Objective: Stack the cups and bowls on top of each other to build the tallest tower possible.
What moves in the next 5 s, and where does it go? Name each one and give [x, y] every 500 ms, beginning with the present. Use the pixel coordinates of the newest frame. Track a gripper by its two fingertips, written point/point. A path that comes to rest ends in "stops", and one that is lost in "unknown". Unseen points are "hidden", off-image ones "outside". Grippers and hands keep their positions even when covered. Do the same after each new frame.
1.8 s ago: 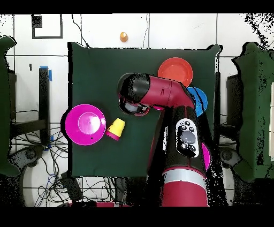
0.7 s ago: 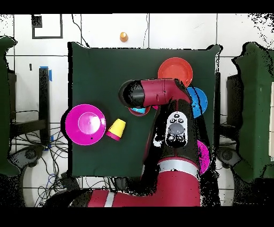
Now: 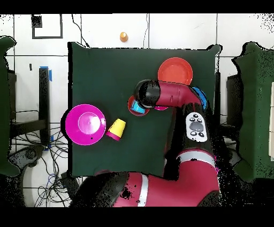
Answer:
small red bowl: [139, 105] [135, 105] [132, 105] stops
light blue cup: [139, 105] [135, 104] [132, 104] stops
small pink bowl: [161, 100] [161, 104] [161, 108] stops
gripper: [149, 93]/[157, 95] [152, 103]/[159, 106] [147, 112]/[154, 114] [148, 109]/[148, 109] [145, 107]/[149, 108] [142, 104]/[150, 107] [142, 103]/[150, 105] [142, 103]/[150, 106] [144, 103]/[152, 105] [147, 100]/[155, 102] [148, 101]/[156, 102]

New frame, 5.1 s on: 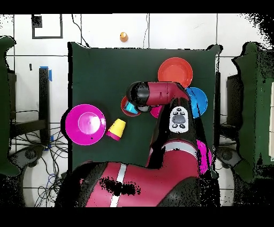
small red bowl: [132, 105] [132, 105] [132, 105] [132, 105] [132, 105] [131, 106] [133, 108] [134, 111] stops
light blue cup: [132, 104] [132, 104] [132, 104] [132, 104] [132, 104] [131, 105] hidden hidden [136, 111] stops
gripper: [148, 101]/[156, 103] [150, 104]/[159, 106] [148, 94]/[156, 96] [143, 94]/[151, 96] [140, 97]/[147, 99] [140, 103]/[147, 105] [141, 116]/[148, 117] [148, 119]/[155, 121] [157, 105]/[165, 106] [162, 98]/[170, 100] [155, 95]/[163, 98]

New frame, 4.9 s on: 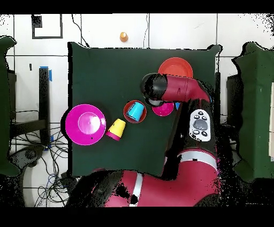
gripper: [158, 95]/[166, 98] [149, 97]/[156, 100] [148, 100]/[155, 103] [160, 102]/[168, 104] [149, 97]/[156, 99] [138, 102]/[145, 102] [138, 109]/[145, 110] [139, 111]/[146, 111] [142, 114]/[149, 114] [147, 117]/[154, 117] [148, 116]/[155, 116]

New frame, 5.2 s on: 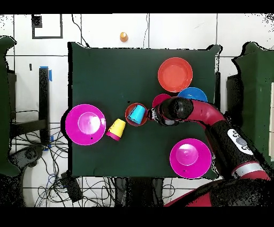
gripper: [148, 116]/[155, 116] [153, 117]/[160, 116] [154, 115]/[162, 114] [155, 111]/[163, 110] [157, 108]/[164, 108] [154, 111]/[161, 111] [152, 110]/[159, 110] [152, 109]/[159, 109] [148, 107]/[155, 108] [144, 104]/[151, 105] [148, 105]/[155, 105]

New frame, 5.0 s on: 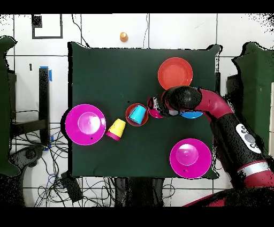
gripper: [148, 105]/[155, 105] [157, 102]/[166, 101] [156, 85]/[166, 84] [147, 87]/[157, 88] [150, 96]/[159, 97] [148, 101]/[157, 102] [148, 106]/[156, 107] [146, 108]/[154, 109] [147, 108]/[155, 109] [150, 104]/[159, 104] [149, 98]/[158, 97]

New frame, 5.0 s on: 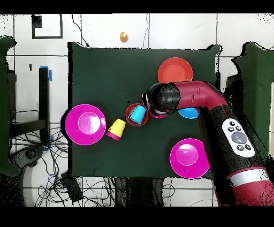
gripper: [149, 98]/[158, 97] [147, 97]/[156, 94] [146, 98]/[155, 95] [144, 105]/[152, 102] [144, 110]/[151, 107] [147, 108]/[154, 105] [147, 106]/[154, 104] [150, 104]/[157, 101] [150, 103]/[158, 100] [147, 108]/[155, 105] [143, 111]/[151, 108]

